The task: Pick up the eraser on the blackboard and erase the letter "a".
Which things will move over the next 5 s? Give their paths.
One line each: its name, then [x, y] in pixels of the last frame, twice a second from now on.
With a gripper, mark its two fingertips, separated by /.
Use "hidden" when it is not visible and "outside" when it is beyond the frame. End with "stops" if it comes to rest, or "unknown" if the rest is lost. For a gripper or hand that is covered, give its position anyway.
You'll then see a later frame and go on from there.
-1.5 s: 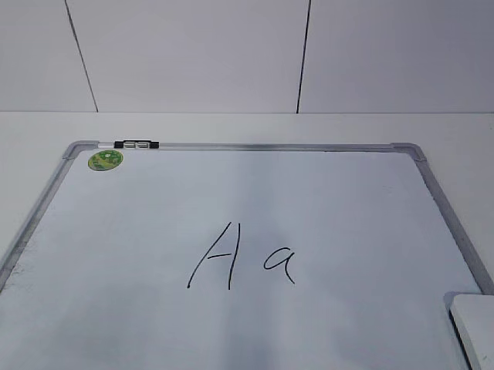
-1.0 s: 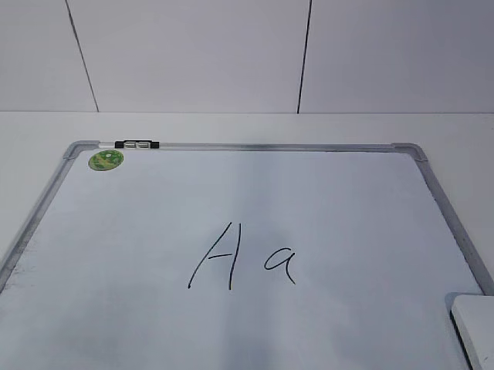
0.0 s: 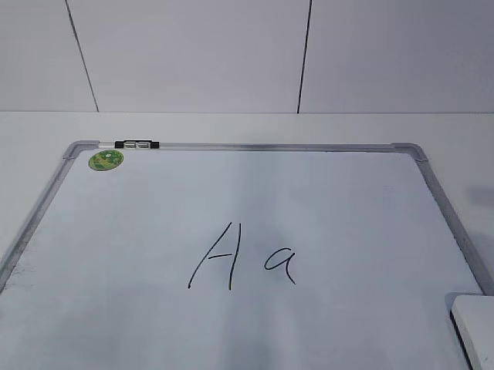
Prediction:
right gripper: outside outside outside [453, 291]/[492, 288] [471, 295]/[492, 292] [486, 303]/[492, 300] [490, 309]/[492, 306] [492, 317]/[492, 313] [492, 331]/[492, 328] [492, 337]/[492, 334] [486, 337]/[492, 334]

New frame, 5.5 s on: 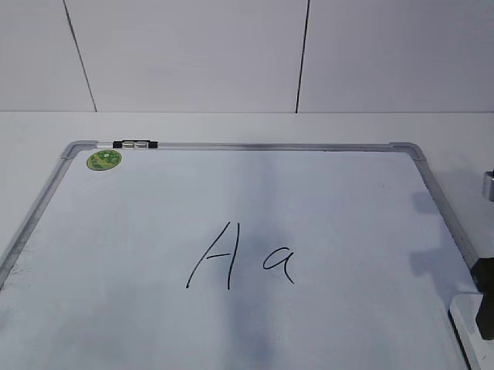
right gripper: [484, 340]/[492, 337] [472, 350]/[492, 347] [466, 353]/[492, 349] [462, 346]/[492, 342] [458, 341]/[492, 337] [456, 336]/[492, 332] [453, 337]/[492, 333] [454, 337]/[492, 333] [456, 337]/[492, 332] [458, 337]/[492, 332] [458, 325]/[492, 321]

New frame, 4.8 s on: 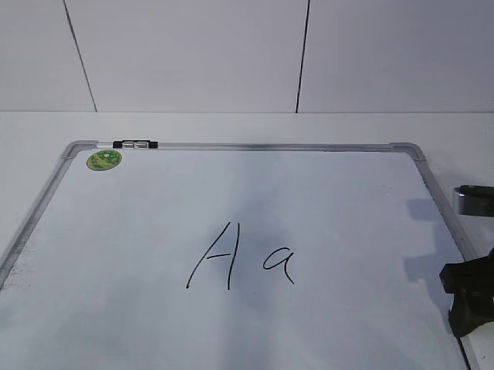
white rectangular eraser: [492, 345] [492, 332] [492, 310] [483, 298] [471, 286] [460, 274] [460, 275] [460, 276] [461, 277] [461, 277] [445, 270]
left gripper: outside outside outside outside outside [0, 220]/[2, 219] [0, 228]/[9, 227] [0, 236]/[16, 235] [0, 244]/[23, 244] [7, 244]/[23, 243] [12, 244]/[22, 243]
right gripper: [458, 337]/[492, 332] [459, 313]/[492, 308] [456, 287]/[492, 282] [442, 275]/[491, 271] [428, 264]/[488, 259] [414, 253]/[485, 248] [413, 253]/[485, 248] [413, 255]/[485, 249] [413, 256]/[485, 250] [413, 256]/[485, 251] [398, 250]/[468, 243]

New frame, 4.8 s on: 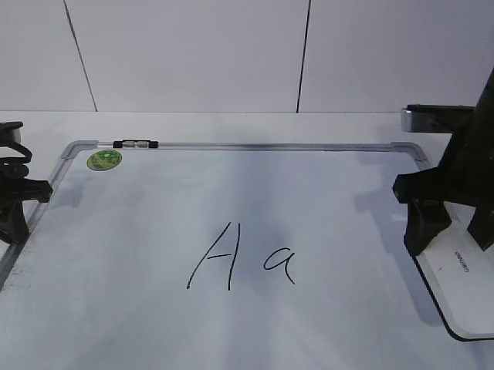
white rectangular eraser: [461, 277] [412, 254] [366, 243] [334, 263] [321, 263] [319, 264] [319, 264] [319, 264] [308, 272] [309, 272] [314, 268]
right gripper: [413, 256]/[485, 251] [367, 237]/[431, 226] [324, 229]/[381, 213] [293, 251]/[346, 233] [283, 252]/[334, 234] [281, 253]/[332, 234] [281, 252]/[332, 235] [280, 251]/[332, 235] [268, 263]/[319, 241] [269, 262]/[320, 241] [275, 256]/[326, 238]

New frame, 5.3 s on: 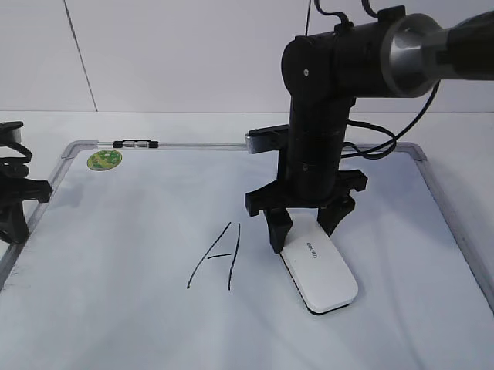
white rectangular eraser: [316, 265] [307, 274] [305, 271] [321, 229] [339, 183] [376, 148] [444, 152] [469, 200] [463, 223] [446, 221] [442, 212]
right gripper: [278, 253]/[330, 236] [266, 263]/[317, 242] [264, 260]/[316, 239] [283, 218]/[335, 204] [299, 168]/[355, 153] [334, 130]/[394, 117] [401, 133]/[466, 125] [425, 182]/[492, 175] [421, 207]/[486, 199] [406, 205]/[467, 199] [405, 196]/[463, 194]

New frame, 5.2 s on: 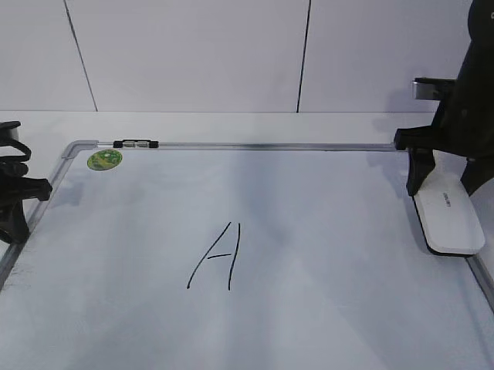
white rectangular eraser: [448, 212] [446, 217] [448, 220] [449, 220] [447, 222] [443, 226] [442, 228] stops
left gripper: [12, 244]/[23, 243] [12, 244]/[23, 243] [12, 244]/[23, 243] [12, 244]/[23, 243] [12, 244]/[23, 243] [12, 243]/[23, 242] [12, 242]/[24, 242] [12, 241]/[25, 240] [12, 240]/[26, 238] [12, 238]/[28, 236] [3, 217]/[28, 215]
right gripper: [411, 196]/[469, 196] [409, 201]/[467, 201] [411, 205]/[468, 203] [411, 205]/[469, 203] [410, 207]/[467, 205] [406, 211]/[462, 209] [404, 214]/[461, 212] [404, 200]/[462, 198] [407, 170]/[464, 171] [410, 141]/[465, 143] [408, 136]/[462, 140]

